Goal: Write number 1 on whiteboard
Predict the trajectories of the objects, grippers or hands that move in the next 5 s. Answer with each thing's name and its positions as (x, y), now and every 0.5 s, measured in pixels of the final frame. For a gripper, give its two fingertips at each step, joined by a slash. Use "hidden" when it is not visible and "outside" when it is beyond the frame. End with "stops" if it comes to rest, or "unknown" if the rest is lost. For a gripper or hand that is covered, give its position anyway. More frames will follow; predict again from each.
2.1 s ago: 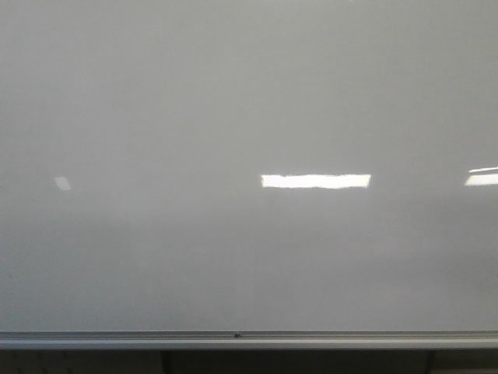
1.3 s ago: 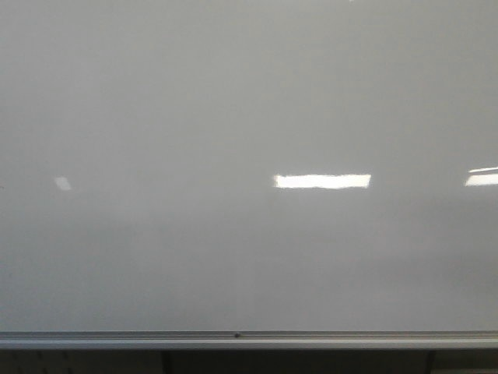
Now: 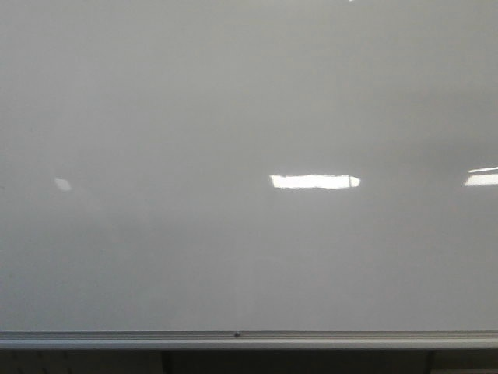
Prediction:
black-tipped whiteboard marker wrapped in tape: hidden hidden hidden hidden hidden hidden hidden hidden (80, 112) (146, 105) (169, 93)
left gripper: outside outside outside outside outside outside outside outside (77, 158)/(63, 156) (132, 172)/(124, 168) (157, 167)/(149, 164)
right gripper: outside outside outside outside outside outside outside outside outside (455, 22)/(468, 0) (311, 34)/(316, 0)

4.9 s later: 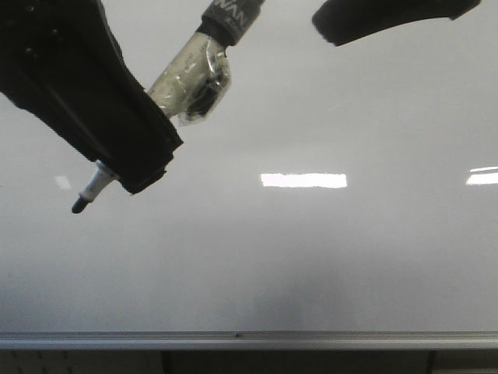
black-tipped whiteboard marker wrapped in tape: (169, 93) (171, 92) (167, 91) (223, 69) (276, 48) (322, 28) (369, 9) (366, 10) (359, 12) (355, 26) (360, 68)
left gripper: (156, 167)/(149, 164) (159, 165)/(152, 163) (158, 164)/(150, 162) (183, 120)/(176, 122) outside outside outside outside outside outside outside
right gripper: (325, 31)/(331, 0) (226, 48)/(228, 0) (219, 39)/(204, 13) (267, 21)/(252, 5) outside outside outside outside outside outside (371, 45)/(366, 35)

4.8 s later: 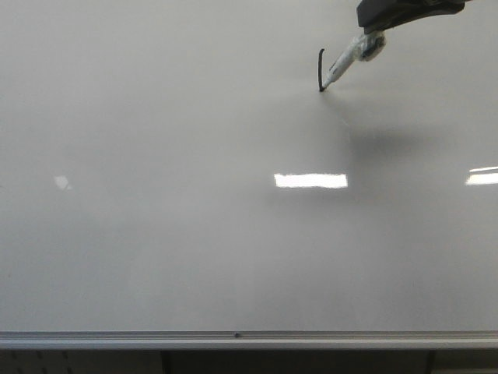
black-tipped whiteboard marker wrapped in tape: (356, 51) (365, 98) (329, 0) (288, 0) (243, 0) (192, 0) (138, 0) (84, 0) (53, 0) hidden hidden
right gripper: (369, 28)/(363, 18) (376, 79)/(370, 68) outside outside outside outside outside outside outside outside outside

